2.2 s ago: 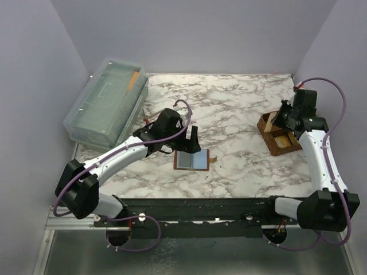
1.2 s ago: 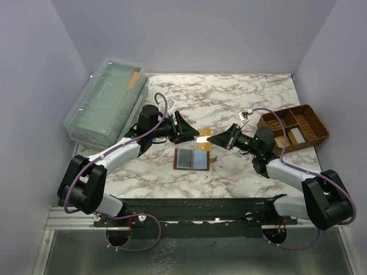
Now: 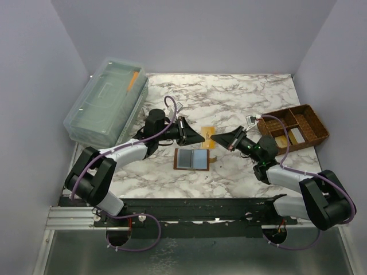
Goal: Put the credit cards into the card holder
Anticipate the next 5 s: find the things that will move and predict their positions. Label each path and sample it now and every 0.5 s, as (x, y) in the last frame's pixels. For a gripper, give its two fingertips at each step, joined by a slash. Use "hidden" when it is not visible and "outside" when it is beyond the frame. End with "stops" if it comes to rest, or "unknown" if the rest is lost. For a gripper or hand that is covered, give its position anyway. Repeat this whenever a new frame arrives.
gold credit card: (208, 137) (198, 147) (189, 157) (188, 159) (188, 161) (189, 162) (191, 161) (193, 158) (194, 159) (197, 159) (200, 160)
robot's left gripper: (204, 139)/(204, 139) (193, 147)/(193, 147) (187, 158)/(187, 158) (185, 157)/(185, 157) (186, 160)/(186, 160) (187, 162)/(187, 162) (188, 161)/(188, 161) (190, 158)/(190, 158) (192, 159)/(192, 159) (191, 159)/(192, 158) (195, 162)/(198, 161)
robot's right gripper: (211, 136)/(211, 136) (209, 143)/(212, 145) (204, 153)/(205, 153) (206, 159)/(206, 159) (206, 158)/(206, 158) (206, 158)/(206, 158) (206, 158)/(206, 158) (205, 158)/(205, 158) (205, 158)/(205, 158) (206, 158)/(206, 158) (207, 156)/(208, 157)

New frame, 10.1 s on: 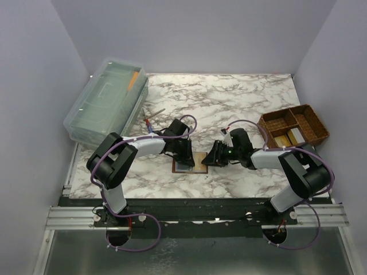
gold credit card: (200, 162) (200, 162) (200, 162) (199, 161) (195, 161) (187, 162) (183, 161) stops
robot's left gripper: (193, 165)/(194, 165) (193, 165)/(194, 165) (193, 165)/(194, 165) (193, 165)/(194, 165) (189, 161)/(192, 161) (178, 149)/(183, 148) (180, 142)/(186, 141) (180, 158)/(185, 157) (183, 155)/(188, 154) (190, 155)/(196, 154) (191, 156)/(196, 155)
robot's right gripper: (202, 162)/(205, 164) (202, 164)/(206, 166) (202, 165)/(205, 166) (200, 164)/(203, 165) (194, 158)/(197, 159) (183, 158)/(187, 158) (188, 155)/(193, 155) (235, 122)/(243, 123) (290, 128)/(306, 129) (295, 133)/(309, 133) (289, 134)/(300, 132)

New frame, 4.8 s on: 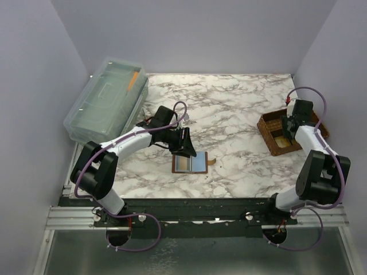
robot's right gripper: (290, 134)/(301, 133) (289, 135)/(299, 133) (294, 136)/(299, 135) (296, 134)/(297, 134) (298, 134)/(298, 134) (299, 137)/(299, 137) (298, 131)/(304, 132) (291, 134)/(298, 135) (295, 134)/(297, 134) (295, 135)/(295, 135) (296, 137)/(296, 137)

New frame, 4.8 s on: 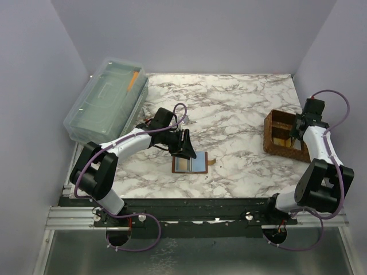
gold credit card with black stripe: (289, 143) (287, 143) (284, 141) (281, 143) (272, 145) (271, 141) (273, 141) (277, 140) (230, 136) (197, 146) (198, 147)
brown wicker basket: (295, 136) (292, 137) (289, 136) (286, 138) (278, 141) (276, 141) (278, 142) stops
robot's left gripper: (191, 158)/(196, 157) (191, 157)/(197, 156) (191, 157)/(196, 156) (190, 158)/(196, 157) (196, 161)/(202, 161) (212, 159)/(218, 159) (226, 150)/(233, 150) (227, 153)/(234, 153) (201, 132)/(207, 131) (190, 140)/(194, 138) (193, 145)/(194, 145)
robot's right gripper: (297, 136)/(297, 136) (291, 137)/(291, 137) (289, 136)/(289, 136) (289, 138)/(289, 138) (273, 141)/(273, 141) (275, 139)/(275, 139) (275, 140)/(275, 140) (286, 137)/(286, 137) (232, 120)/(232, 120) (203, 142)/(203, 142) (203, 143)/(203, 143)

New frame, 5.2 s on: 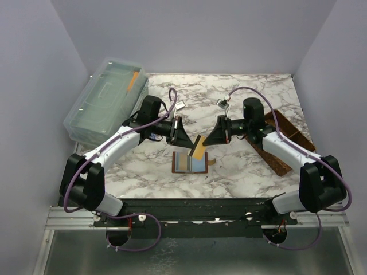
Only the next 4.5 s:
gold credit card with black stripe: (198, 147) (187, 152) (184, 162) (186, 164) (187, 162) (187, 163) (189, 164) (191, 163) (194, 162) (195, 162)
robot's left gripper: (194, 146)/(194, 146) (185, 151)/(185, 151) (181, 161)/(181, 161) (184, 162)/(184, 162) (184, 161)/(184, 161) (185, 161)/(185, 161) (186, 164)/(186, 164) (189, 160)/(189, 160) stops
robot's right gripper: (203, 144)/(203, 144) (202, 143)/(208, 144) (202, 154)/(202, 154) (202, 156)/(202, 156) (203, 158)/(203, 158) (203, 158)/(203, 158) (203, 158)/(203, 158) (203, 158)/(203, 158) (203, 158)/(203, 158) (204, 158)/(208, 159)

